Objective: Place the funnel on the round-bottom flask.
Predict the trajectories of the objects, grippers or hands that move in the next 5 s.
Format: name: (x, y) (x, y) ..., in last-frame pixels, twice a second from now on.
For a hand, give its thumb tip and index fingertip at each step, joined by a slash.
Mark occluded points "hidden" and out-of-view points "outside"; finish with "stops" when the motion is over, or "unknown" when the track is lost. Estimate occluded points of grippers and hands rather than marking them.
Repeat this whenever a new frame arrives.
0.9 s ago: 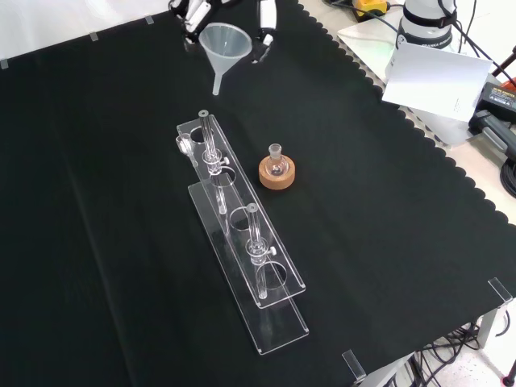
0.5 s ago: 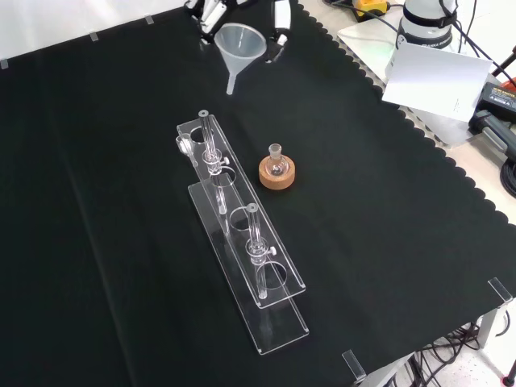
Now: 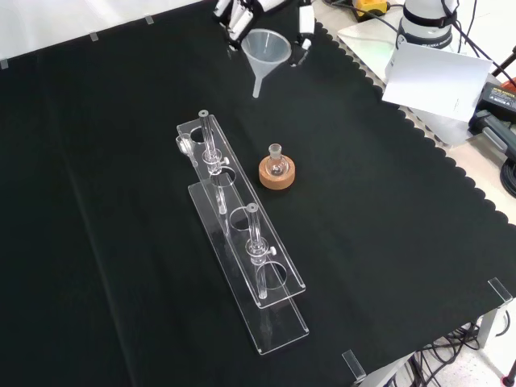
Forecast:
translucent plastic funnel: (264, 55) (276, 77) (280, 97) (282, 110) (281, 114) (277, 115) (276, 117) (277, 119) (277, 121) (277, 123) (277, 126)
white five-fingered robot hand: (294, 63)/(233, 54) (304, 84)/(245, 78) (307, 102)/(250, 100) (309, 114)/(252, 115) (307, 119)/(252, 119) (304, 120)/(249, 120) (302, 121)/(248, 122) (303, 123)/(248, 124) (303, 125)/(248, 127) (304, 127)/(249, 130) (303, 130)/(248, 132)

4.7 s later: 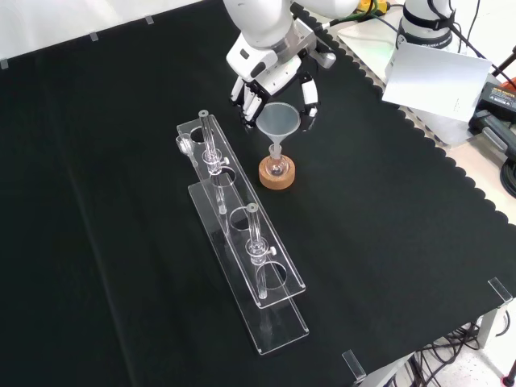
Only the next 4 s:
white five-fingered robot hand: (304, 128)/(249, 131) (302, 131)/(248, 133) (301, 134)/(247, 136) (299, 136)/(245, 138) (300, 136)/(244, 139) (304, 134)/(242, 141) (309, 130)/(241, 133) (308, 114)/(235, 110) (301, 98)/(228, 90)

